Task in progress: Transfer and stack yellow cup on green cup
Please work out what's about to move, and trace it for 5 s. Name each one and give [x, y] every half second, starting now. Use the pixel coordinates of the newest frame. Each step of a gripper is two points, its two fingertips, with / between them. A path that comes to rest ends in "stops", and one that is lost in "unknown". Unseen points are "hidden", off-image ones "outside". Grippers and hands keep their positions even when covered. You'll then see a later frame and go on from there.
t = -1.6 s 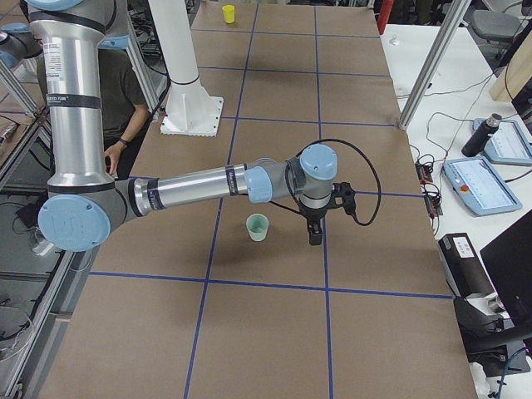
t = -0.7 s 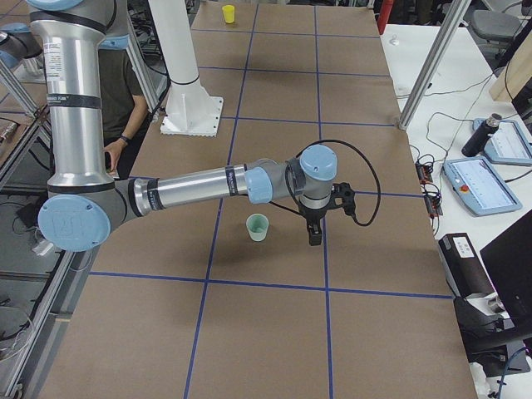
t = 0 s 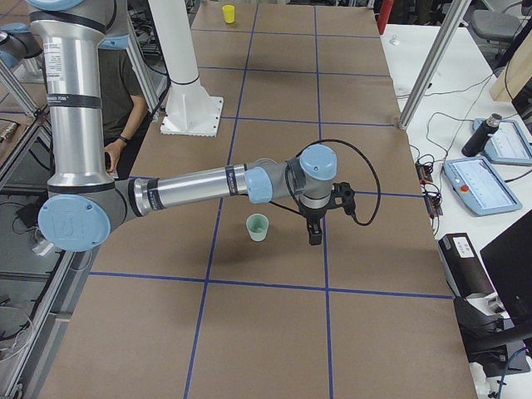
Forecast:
robot's left gripper: outside outside outside outside/[292, 6] [290, 9]/[296, 18] [284, 16]/[295, 24] [267, 13]/[280, 20] [251, 13]/[264, 15] [238, 16]/[251, 17] [229, 18]/[242, 18] [227, 20]/[239, 20]
robot's right gripper: [308, 216]/[313, 241] [308, 216]/[313, 241] [308, 216]/[313, 242] [308, 215]/[313, 241] [308, 214]/[313, 240] [309, 213]/[314, 238] [313, 211]/[320, 236] [314, 208]/[322, 231] [314, 207]/[323, 228] stops

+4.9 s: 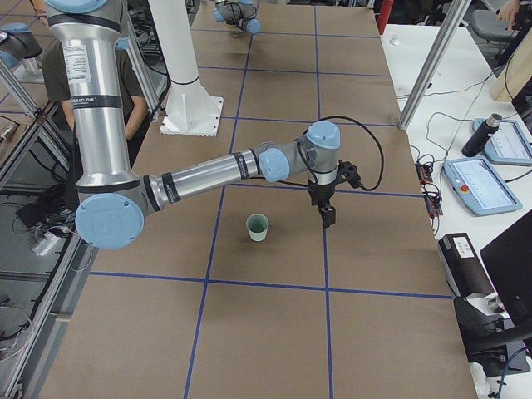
robot's left gripper: [227, 20]/[239, 20] [225, 18]/[237, 17] [224, 18]/[236, 17] [222, 18]/[235, 16] [221, 18]/[230, 17] [220, 10]/[229, 9] [219, 4]/[228, 5] [221, 0]/[230, 3] [232, 6]/[242, 9] [254, 10]/[264, 13] [280, 17]/[289, 22]

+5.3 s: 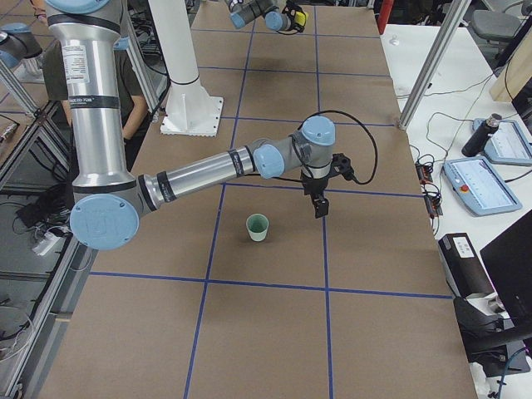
yellow cup: [300, 18] [314, 41] [326, 64] [327, 85] hidden hidden [307, 110] [304, 110] stops
robot's left gripper: [294, 23]/[303, 29] [307, 42]/[313, 50] [321, 63]/[324, 72] [325, 88]/[324, 96] [320, 99]/[316, 106] [314, 104]/[307, 111] [309, 107]/[302, 113] [303, 108]/[295, 115] stops
robot's right gripper: [308, 195]/[318, 216] [307, 184]/[319, 204] [309, 171]/[322, 191] [310, 165]/[324, 184] [312, 145]/[325, 165] [319, 119]/[328, 138] [326, 108]/[332, 126] [320, 105]/[324, 122] [317, 103]/[320, 121] [311, 103]/[314, 121] [307, 106]/[309, 121]

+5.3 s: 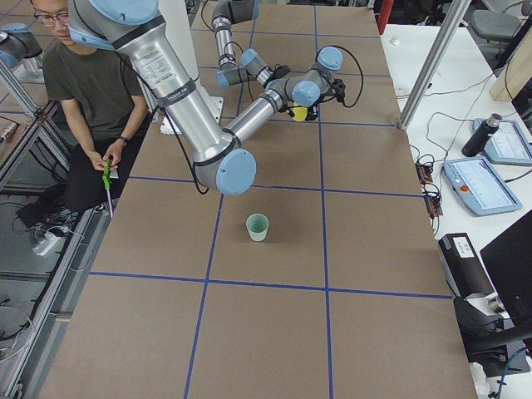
yellow cup: [300, 110] [300, 109] [299, 108] [299, 115] [299, 141] [299, 168] [288, 191] [272, 207] [265, 213] [264, 214] [262, 216]
robot's left gripper: [303, 108]/[294, 115] [302, 108]/[294, 115] [303, 107]/[294, 114] [303, 103]/[291, 113] [307, 101]/[295, 111] [323, 95]/[315, 105] [340, 85]/[337, 93] [346, 61]/[346, 71] [342, 42]/[343, 51] stops
robot's right gripper: [306, 108]/[307, 120] [304, 109]/[305, 116] [303, 111]/[304, 112] [307, 113]/[307, 114] [322, 130]/[322, 131] [316, 165]/[316, 166] [289, 197]/[289, 198] [270, 211]/[270, 212] [267, 218]/[267, 219] [264, 219]/[264, 220] [262, 220]/[262, 221]

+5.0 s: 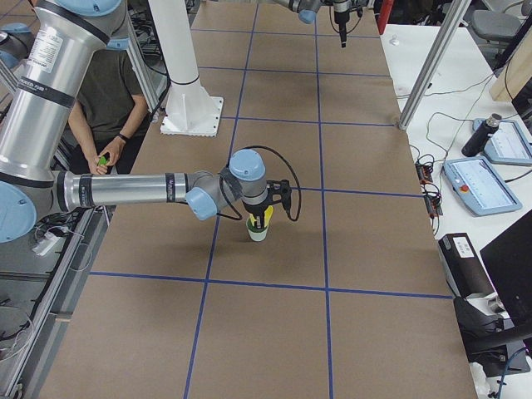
robot's left gripper: [342, 39]/[343, 47] [342, 38]/[343, 46] [341, 32]/[340, 39] [329, 18]/[327, 24] [312, 6]/[309, 12] outside/[304, 3] outside outside stops
robot's right gripper: [262, 220]/[262, 221] [261, 218]/[261, 224] [263, 208]/[265, 231] [288, 210]/[291, 233] [313, 205]/[316, 229] [315, 210]/[317, 235] [312, 214]/[313, 240] [308, 220]/[310, 247] [303, 224]/[303, 251] [301, 227]/[303, 255] [300, 230]/[302, 258]

